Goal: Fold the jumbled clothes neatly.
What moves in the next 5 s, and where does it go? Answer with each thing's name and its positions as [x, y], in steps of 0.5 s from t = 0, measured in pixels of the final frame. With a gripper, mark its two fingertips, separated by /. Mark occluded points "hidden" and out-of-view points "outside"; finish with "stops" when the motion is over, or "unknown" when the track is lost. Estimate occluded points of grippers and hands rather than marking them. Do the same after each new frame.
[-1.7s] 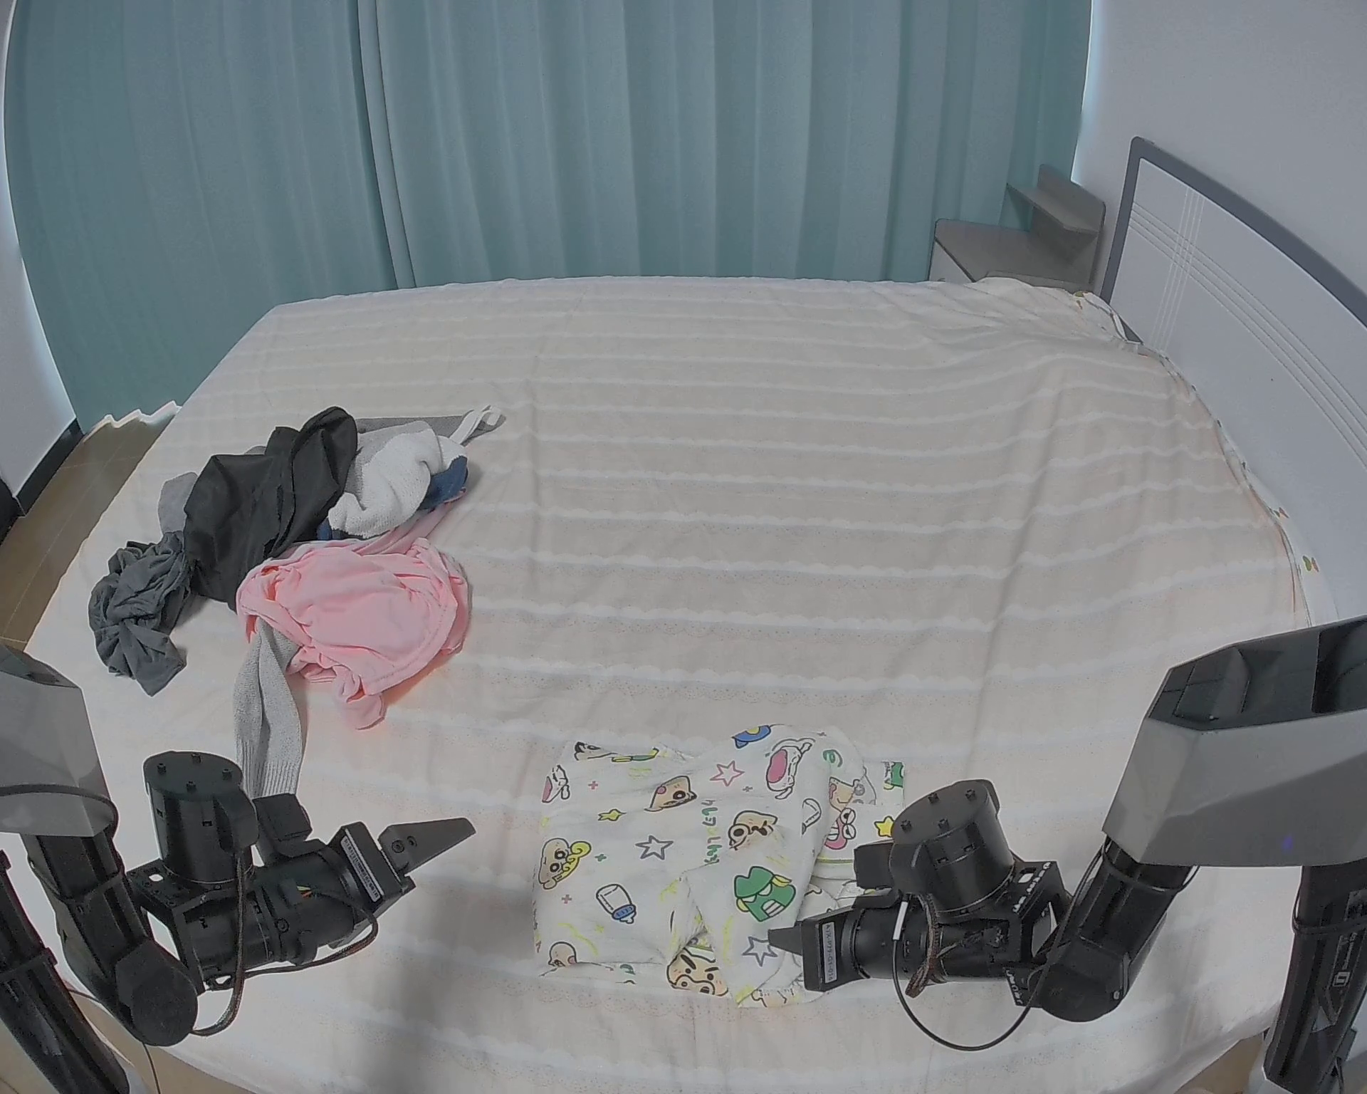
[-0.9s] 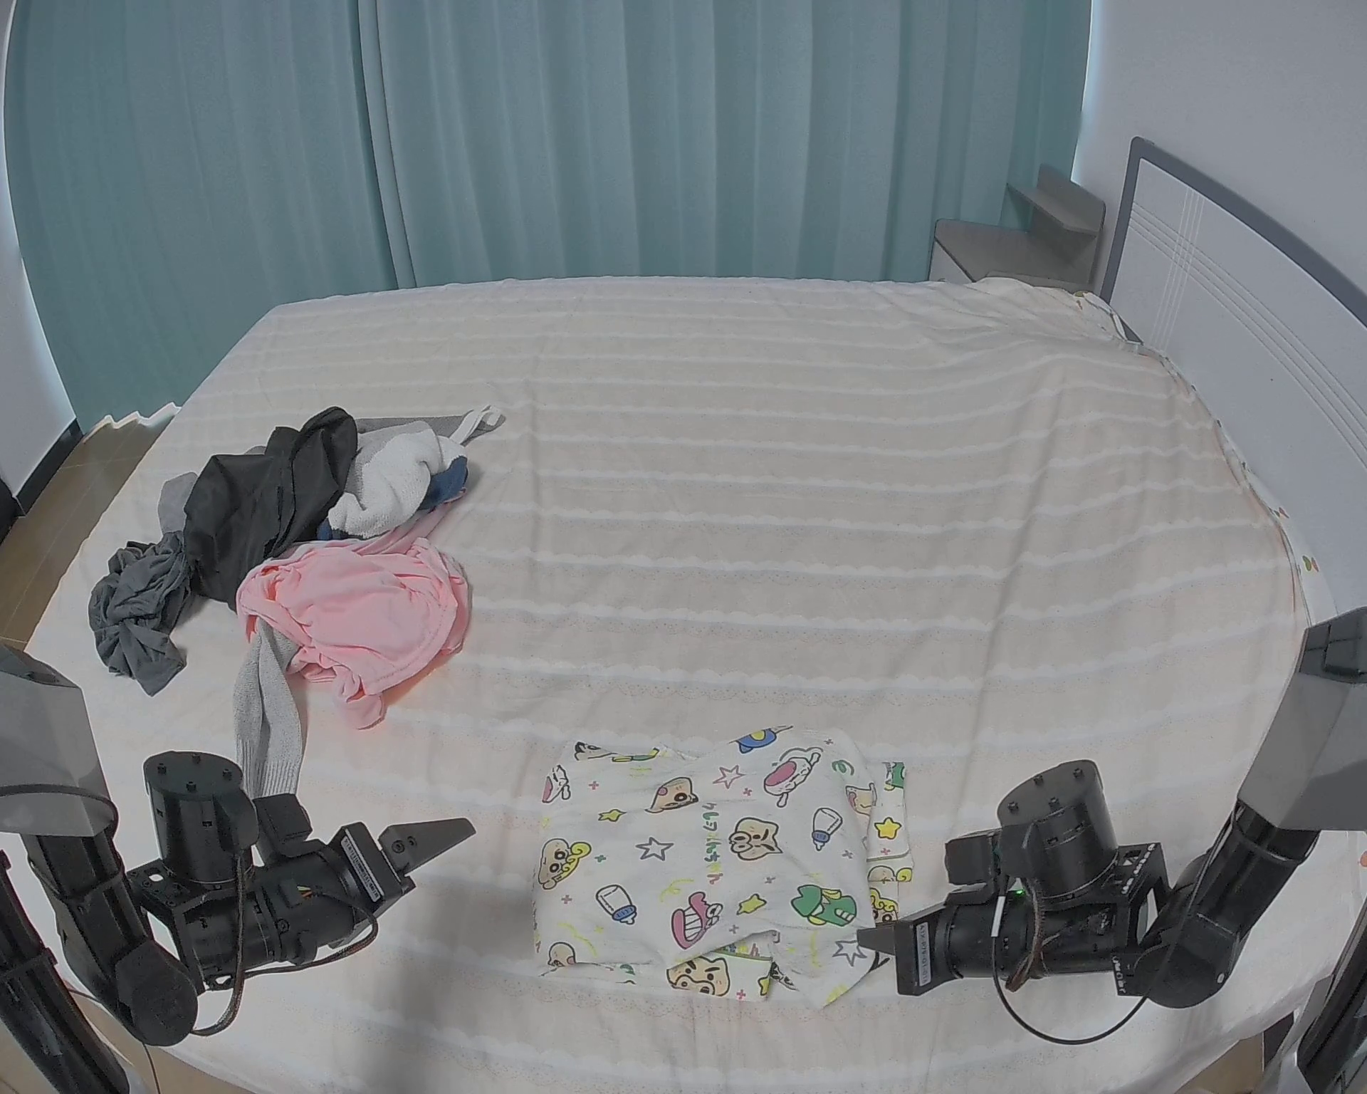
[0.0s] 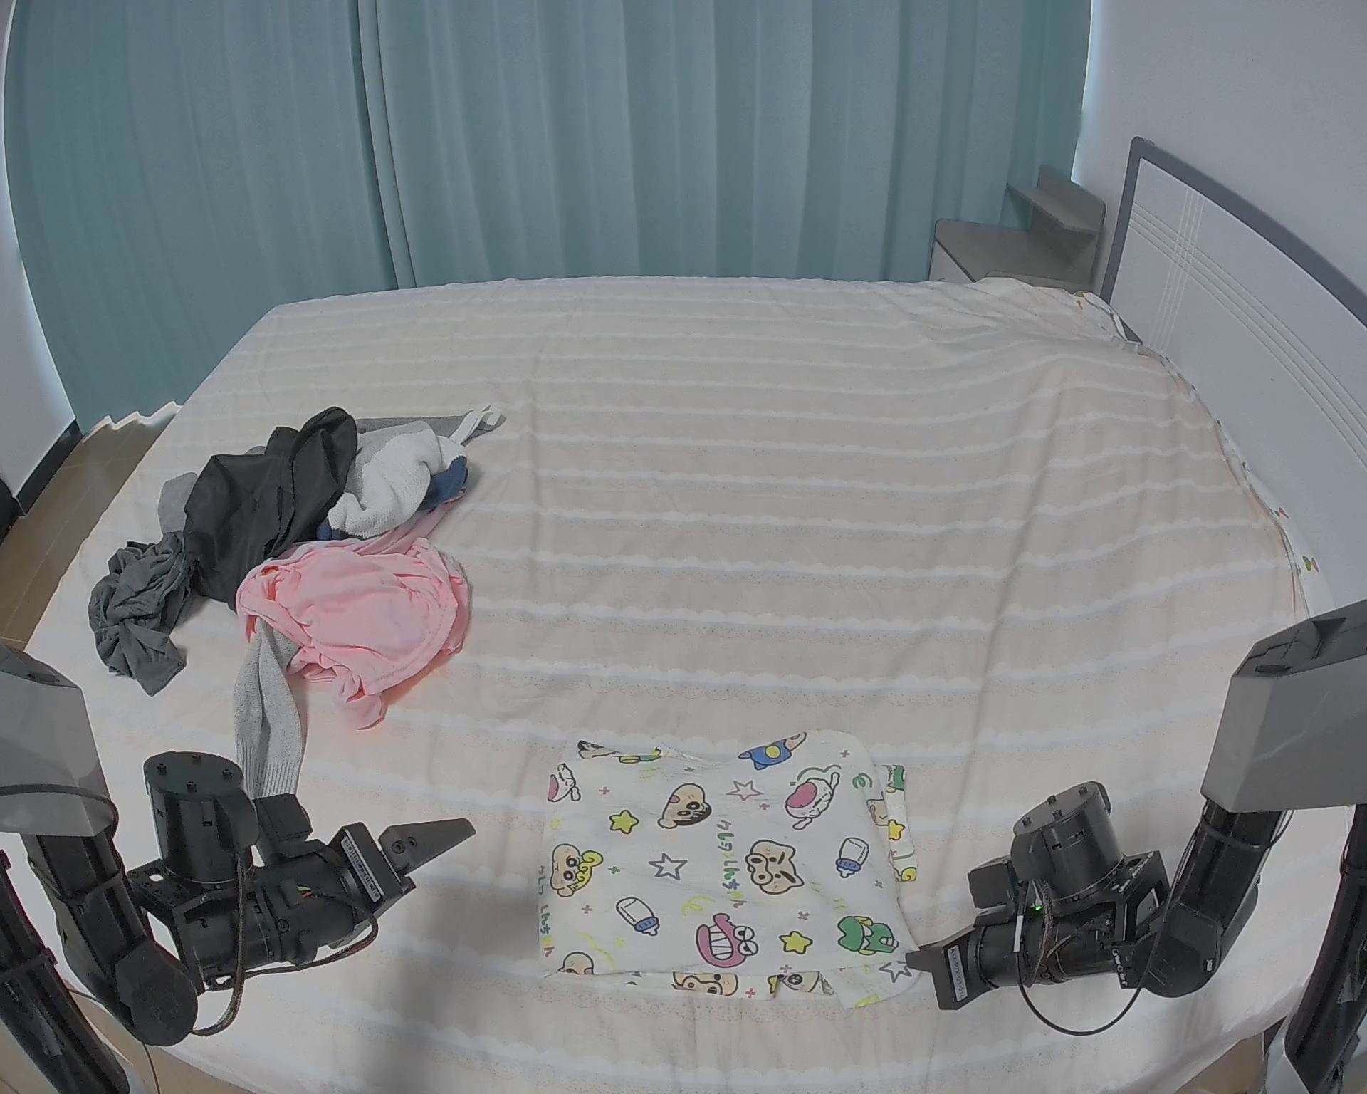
robot's left gripper: [408, 879]/[463, 828] [408, 879]/[463, 827] [408, 880]/[463, 828] [409, 881]/[464, 830] [411, 886]/[467, 834] [411, 886]/[467, 834] [412, 886]/[468, 835] [413, 887]/[469, 835] [450, 884]/[516, 840] [500, 858]/[581, 839] [537, 850]/[614, 833]
robot's right gripper: [906, 946]/[910, 945] [873, 942]/[957, 902] [913, 816]/[993, 791] [854, 718]/[934, 720] [811, 749]/[890, 751] [861, 747]/[865, 747] [890, 716]/[894, 716] [870, 719]/[939, 725] [966, 647]/[1048, 672] [1133, 678]/[1194, 714] [1169, 668]/[1220, 703]

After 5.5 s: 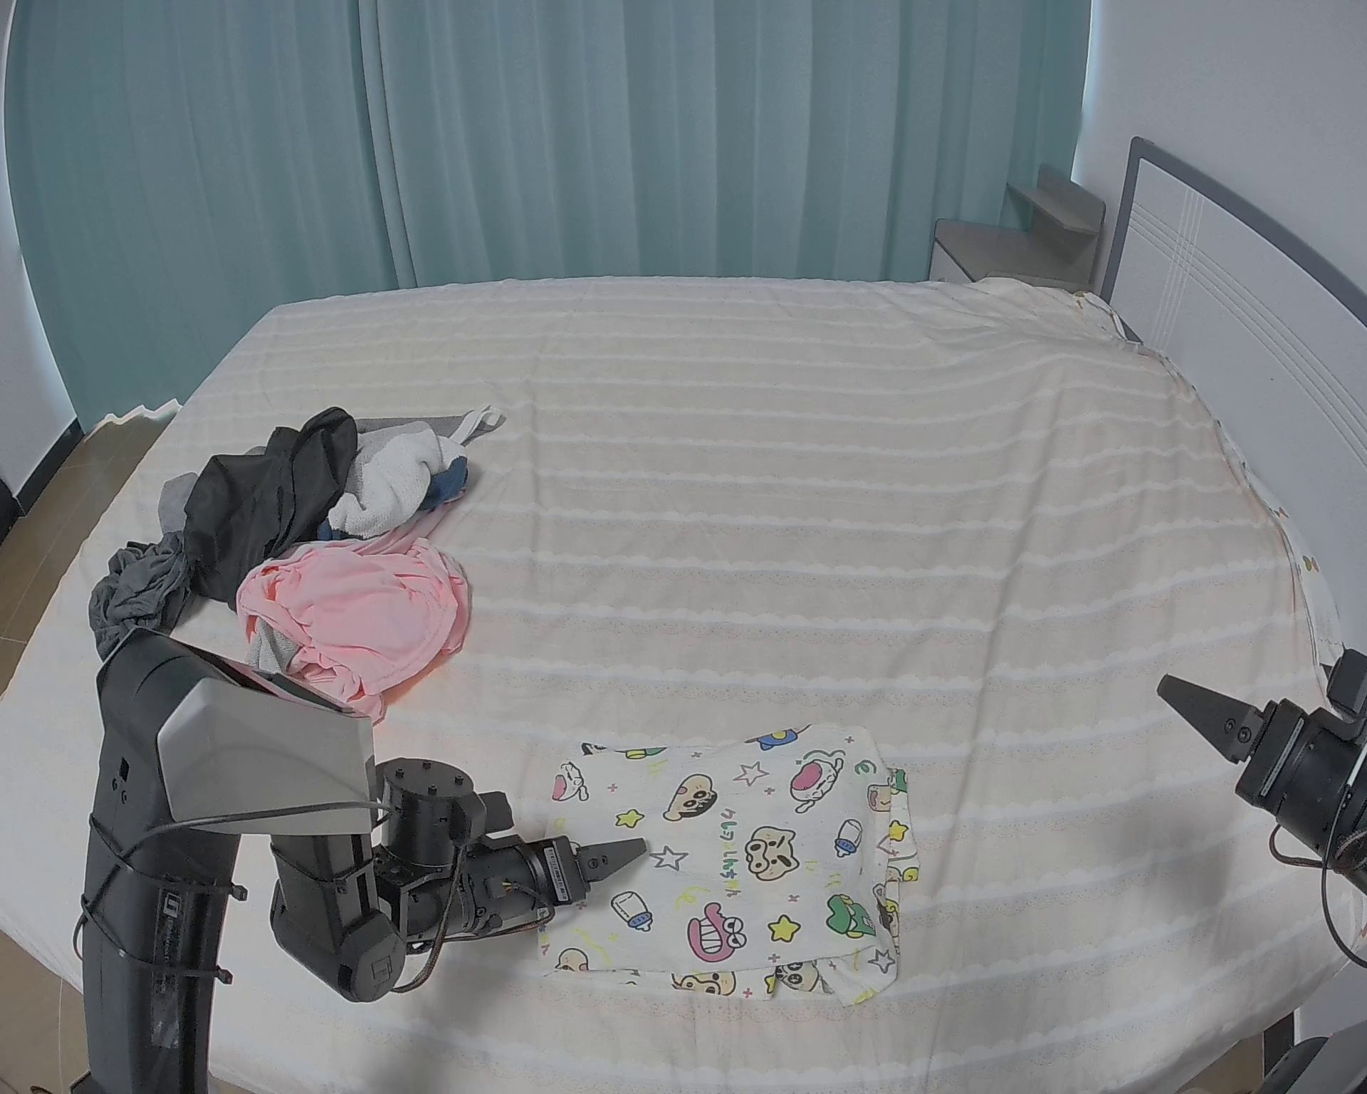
white cartoon-print garment: [726, 865] [728, 867] [642, 862] [535, 856] [427, 850] [384, 847] stops
robot's left gripper: [564, 854]/[638, 839] [603, 857]/[614, 855] [558, 849]/[564, 848] [398, 832]/[402, 829] [286, 840]/[289, 837] [251, 853]/[254, 849] [224, 829]/[253, 784] [243, 702]/[267, 685] [358, 814]/[355, 872] [334, 1048]/outside [138, 918]/[183, 985]
robot's right gripper: [1172, 669]/[1222, 703] [1171, 670]/[1222, 705] [1166, 679]/[1217, 713] [1163, 686]/[1214, 718] [1162, 689]/[1214, 720] [1162, 690]/[1214, 722] [1164, 688]/[1215, 719] [1210, 667]/[1257, 687] [1289, 813]/[1333, 792] [1296, 901]/[1358, 851] [1295, 908]/[1365, 855]

